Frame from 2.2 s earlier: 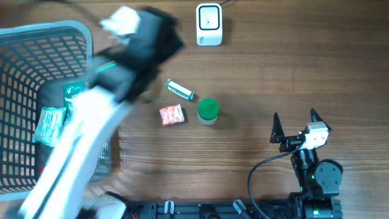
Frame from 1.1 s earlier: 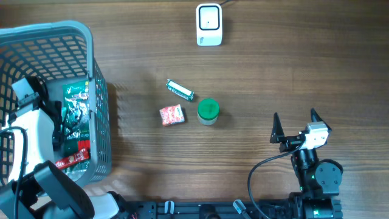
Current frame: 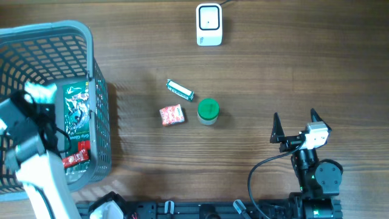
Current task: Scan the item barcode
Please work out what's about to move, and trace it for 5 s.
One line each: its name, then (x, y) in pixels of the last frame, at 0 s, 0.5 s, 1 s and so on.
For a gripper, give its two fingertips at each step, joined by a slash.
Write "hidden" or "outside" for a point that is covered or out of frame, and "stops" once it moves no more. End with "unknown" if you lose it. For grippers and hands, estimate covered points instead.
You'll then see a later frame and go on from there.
teal wipes packet: (40, 97) (122, 65) (218, 79) (238, 99) (236, 104) stops
red stick sachet: (64, 163) (64, 163) (64, 163) (64, 163) (64, 163) (64, 163) (64, 163) (49, 128) (26, 75) (191, 67) (222, 106)
jar with green lid: (208, 111) (208, 111) hidden hidden hidden hidden (198, 111) (198, 111) (198, 111) (198, 111) hidden
robot's left gripper: (44, 116)/(44, 116) (109, 78)/(109, 78) (230, 88)/(230, 88) (228, 100)/(243, 100) (75, 65)/(103, 31) (61, 150)/(55, 116) (59, 164)/(60, 133) (75, 159)/(75, 154) (26, 88)/(26, 87) (219, 79)/(219, 79) (214, 113)/(240, 107)

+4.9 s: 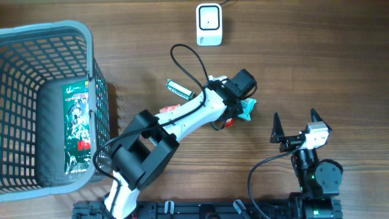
red stick sachet: (227, 106) (205, 107) stops
green 3M gloves pack: (77, 127) (77, 127) (77, 127) (77, 123) (76, 119) (66, 81) (133, 60) (225, 99) (235, 126) (232, 130) (232, 130)
robot's left gripper: (225, 112)/(230, 111) (116, 43)/(149, 14) (44, 125)/(22, 93) (93, 132)/(72, 113) (85, 124)/(85, 124) (36, 99)/(36, 99) (131, 61)/(131, 61) (219, 97)/(219, 97) (207, 93)/(235, 104) (143, 65)/(178, 55) (111, 104)/(141, 83)

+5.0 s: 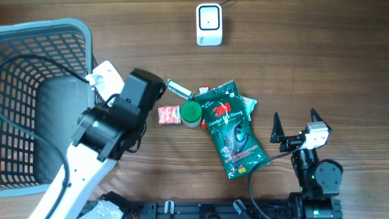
robot's left gripper: (111, 104)/(141, 83) (124, 147)/(125, 146) (119, 166)/(119, 166) (129, 105)/(132, 99) (98, 35)/(109, 27) (73, 16)/(123, 13) (83, 38)/(137, 50) (94, 22)/(148, 35) (60, 20)/(116, 16) outside/(31, 42) outside
robot's right gripper: (277, 114)/(310, 110) (277, 114)/(311, 110) (277, 114)/(311, 110) (277, 114)/(310, 110) (277, 114)/(310, 110) (277, 114)/(310, 110) (262, 121)/(286, 113) (255, 126)/(271, 119) (248, 127)/(263, 129) (246, 128)/(258, 131) (244, 130)/(254, 133)

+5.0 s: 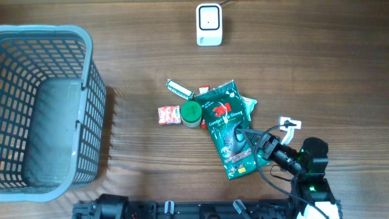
robot's left gripper: outside outside outside outside outside/(40, 172) (9, 173)/(55, 164) (12, 172)/(58, 163) (29, 171)/(71, 160) (53, 182)/(91, 168) stops
robot's right gripper: (244, 130)/(254, 133) (243, 131)/(252, 135) (242, 134)/(251, 141) (248, 113)/(270, 118) (187, 116)/(214, 109) (178, 114)/(206, 108) (184, 117)/(202, 114) (185, 123)/(196, 111) (191, 113)/(198, 99) (189, 129)/(204, 109) (180, 100)/(209, 110)

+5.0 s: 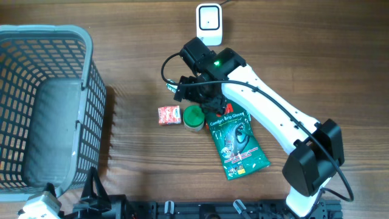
jar with green lid: (194, 118) (194, 118) (194, 119) (196, 121) (198, 122) (198, 123) (201, 127) (208, 131) (216, 134) hidden hidden
robot's right gripper: (180, 100)/(209, 110) (185, 101)/(196, 128) (186, 115)/(200, 128) (190, 127)/(215, 114) (190, 108)/(217, 121) (190, 119)/(209, 136) (187, 127)/(204, 135) (198, 133)/(216, 139) (204, 134)/(222, 138) (207, 42)/(226, 43) (207, 17)/(225, 15)

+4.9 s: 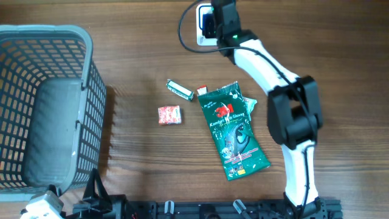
green 3M gloves pack: (233, 131) (233, 131) (233, 131) (233, 131) (233, 131) (233, 131) (233, 131) (234, 132) (227, 125) (205, 99) (204, 76)
jar with green lid: hidden hidden (310, 51) (380, 94) (382, 93) (385, 91) stops
robot's right gripper: (206, 19)/(224, 18) (214, 19)/(233, 17) (313, 35)/(334, 42) outside (354, 57)/(362, 81) (235, 77)/(262, 88) (223, 125)/(254, 122) (214, 138)/(242, 134) (222, 130)/(223, 130) (200, 102)/(201, 102) (195, 90)/(194, 89)

